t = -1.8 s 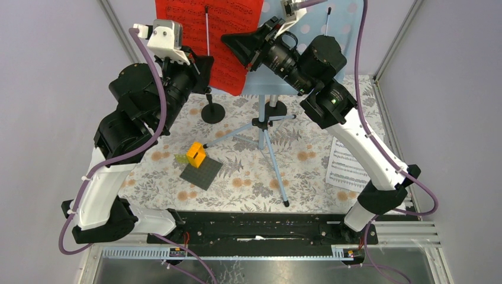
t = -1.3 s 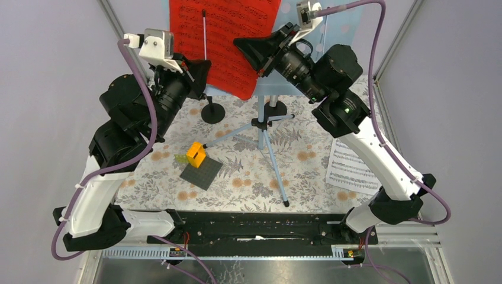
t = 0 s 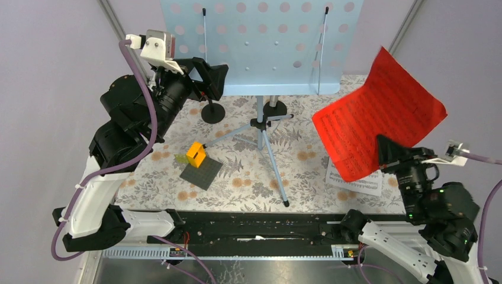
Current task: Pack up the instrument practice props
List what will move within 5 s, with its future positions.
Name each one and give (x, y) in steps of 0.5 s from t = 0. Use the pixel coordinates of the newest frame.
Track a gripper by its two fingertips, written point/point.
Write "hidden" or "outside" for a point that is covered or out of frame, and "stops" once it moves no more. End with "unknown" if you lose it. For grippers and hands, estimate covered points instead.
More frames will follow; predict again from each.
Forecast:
red sheet of music: (377, 116) (364, 140) (351, 152) (342, 145) (340, 144) (345, 153) (349, 159) (355, 160) stops
robot's left gripper: (195, 60)/(226, 65) (197, 64)/(228, 70) (195, 67)/(226, 73) (197, 64)/(227, 72) (200, 67)/(230, 76) (201, 67)/(231, 77) (204, 67)/(233, 77) (206, 70)/(236, 79) (187, 73)/(216, 82) (166, 113)/(190, 118) (207, 152)/(227, 154)
robot's right gripper: (379, 133)/(379, 133) (361, 147)/(361, 147) (345, 131)/(345, 131) (342, 129)/(342, 129) (345, 145)/(345, 145) (359, 151)/(359, 151) (363, 151)/(372, 153) (367, 145)/(385, 149) (367, 124)/(391, 133) (347, 126)/(368, 133) (323, 145)/(338, 153)

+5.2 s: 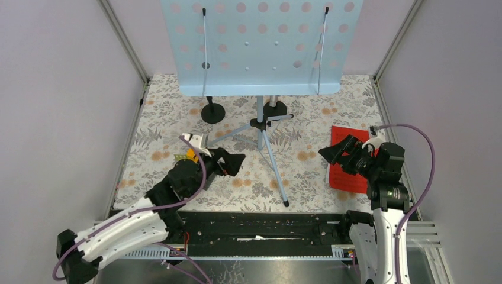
robot's left gripper: (226, 149)/(244, 154) (247, 125)/(265, 139) (253, 103)/(269, 114) (267, 107)/(272, 111) (270, 108)/(274, 111) (271, 108)/(274, 111) (269, 109)/(272, 113) (264, 109)/(270, 113) stops
robot's right gripper: (320, 150)/(334, 157) (317, 158)/(331, 165) (316, 161)/(329, 168) (314, 162)/(327, 170) (314, 159)/(326, 169) (285, 154)/(302, 159) (276, 174)/(295, 175) (259, 186)/(279, 183) (253, 187)/(273, 184) (272, 155)/(291, 156) (269, 149)/(287, 140)

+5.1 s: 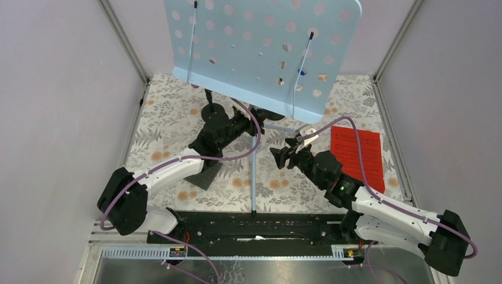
robot's right gripper: (271, 148)/(285, 139) (267, 137)/(278, 129) (263, 137)/(272, 129) (262, 136)/(271, 127) (263, 139)/(272, 129) (259, 135)/(263, 130) (258, 135)/(260, 132) (261, 136)/(262, 133) (265, 137)/(264, 132) (274, 156)/(293, 145) (277, 145)/(287, 153)

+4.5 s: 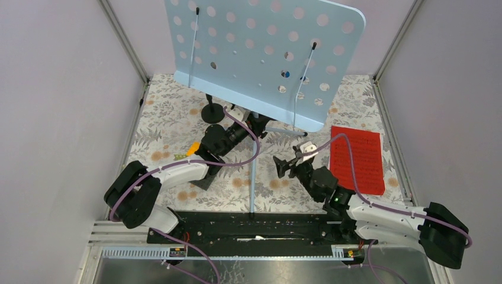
robot's right gripper: (274, 156)/(293, 147) (277, 145)/(286, 152) (269, 133)/(270, 139) (266, 130)/(265, 134) (265, 131)/(264, 132) (265, 131)/(265, 131) (262, 130)/(262, 130) (260, 135)/(260, 135) (260, 150)/(263, 139) (273, 165)/(291, 151) (283, 138)/(289, 146)

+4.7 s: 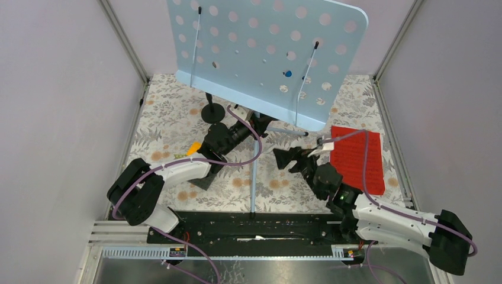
robot's right gripper: (274, 148)/(290, 148) (274, 136)/(274, 146) (268, 127)/(266, 133) (266, 133)/(266, 133) (259, 130)/(259, 130) (262, 136)/(262, 136) (264, 141)/(264, 140) (264, 168)/(267, 155) (279, 148)/(298, 145) (273, 137)/(281, 142) (269, 131)/(274, 134)

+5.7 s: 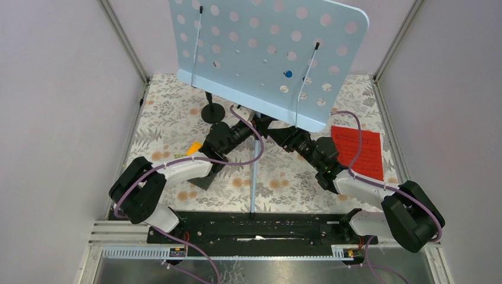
robot's left gripper: (271, 114)/(274, 116) (271, 113)/(274, 116) (271, 113)/(274, 116) (271, 113)/(274, 116) (271, 112)/(274, 114) (271, 112)/(274, 114) (272, 112)/(275, 114) (260, 108)/(275, 117) (253, 116)/(271, 125) (239, 128)/(259, 136) (225, 152)/(244, 156)
robot's right gripper: (267, 130)/(270, 132) (265, 133)/(267, 135) (264, 137)/(268, 138) (264, 135)/(267, 135) (264, 135)/(265, 134) (265, 135)/(266, 133) (269, 134)/(270, 131) (294, 149)/(311, 141) (295, 161)/(311, 158) (296, 164)/(311, 163) (273, 169)/(288, 165)

